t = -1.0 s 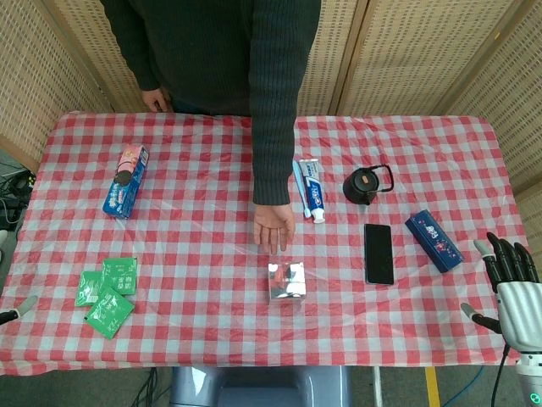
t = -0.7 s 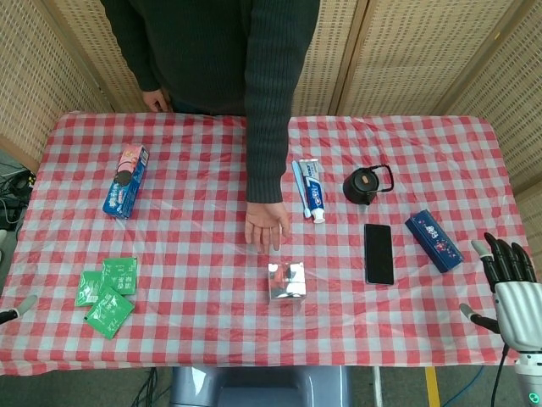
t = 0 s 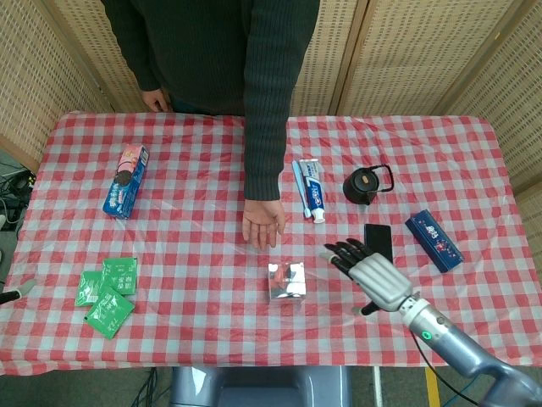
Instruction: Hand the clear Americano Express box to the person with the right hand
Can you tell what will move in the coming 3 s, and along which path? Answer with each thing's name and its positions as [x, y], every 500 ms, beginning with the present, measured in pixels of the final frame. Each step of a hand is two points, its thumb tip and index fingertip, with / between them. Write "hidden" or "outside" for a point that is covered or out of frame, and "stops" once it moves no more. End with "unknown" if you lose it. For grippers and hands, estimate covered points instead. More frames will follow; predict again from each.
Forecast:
clear Americano Express box: [287, 282] [287, 282] [280, 283] [270, 259] [261, 228] [259, 224] [266, 225]
right robot hand: [354, 310]/[322, 254] [313, 309]/[280, 259] [301, 305]/[273, 259] [290, 284]/[261, 235] [280, 255]/[255, 202] [273, 247]/[252, 181] [361, 237]/[346, 166]
left robot hand: [35, 282]/[3, 218] [32, 275]/[0, 213] [31, 274]/[0, 212] [30, 274]/[0, 212] [24, 272]/[0, 211] [23, 273]/[0, 212] [25, 277]/[0, 215]

